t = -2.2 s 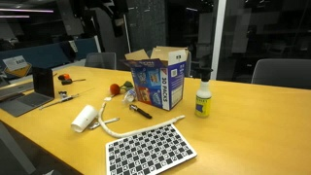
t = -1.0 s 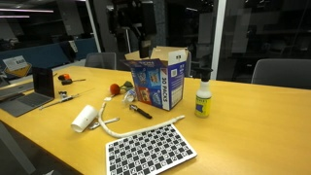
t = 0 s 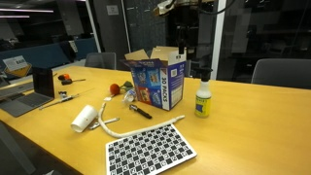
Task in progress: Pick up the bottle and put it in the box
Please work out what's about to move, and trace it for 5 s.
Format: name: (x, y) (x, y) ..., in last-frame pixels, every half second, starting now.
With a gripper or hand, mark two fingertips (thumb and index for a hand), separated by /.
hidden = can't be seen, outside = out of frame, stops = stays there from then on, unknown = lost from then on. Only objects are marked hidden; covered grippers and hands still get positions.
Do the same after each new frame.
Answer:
spray bottle with yellow label: (203, 95) (203, 95) (203, 95) (203, 95) (204, 95) (209, 80) (203, 45) (186, 26) (172, 21) (166, 36) (163, 47)
black robot gripper: (180, 51)/(182, 54) (197, 61)/(199, 66) (203, 73)/(205, 80) (203, 76)/(205, 81) (204, 77)/(205, 80) (208, 61)/(208, 64) (202, 21)/(203, 24) outside outside (164, 15)/(168, 16) (161, 29)/(165, 31)
human hand: outside (3, 68)/(13, 72) (6, 73)/(19, 77) (5, 76)/(18, 81) outside outside outside outside outside outside outside

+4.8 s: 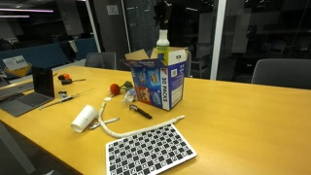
black robot gripper: (161, 27)/(165, 29) (159, 32)/(166, 33) (157, 36)/(166, 38) (154, 36)/(166, 38) (144, 13)/(154, 15) outside outside (120, 11)/(138, 14) (121, 36)/(145, 41) (129, 60)/(161, 69) (136, 81)/(176, 93)

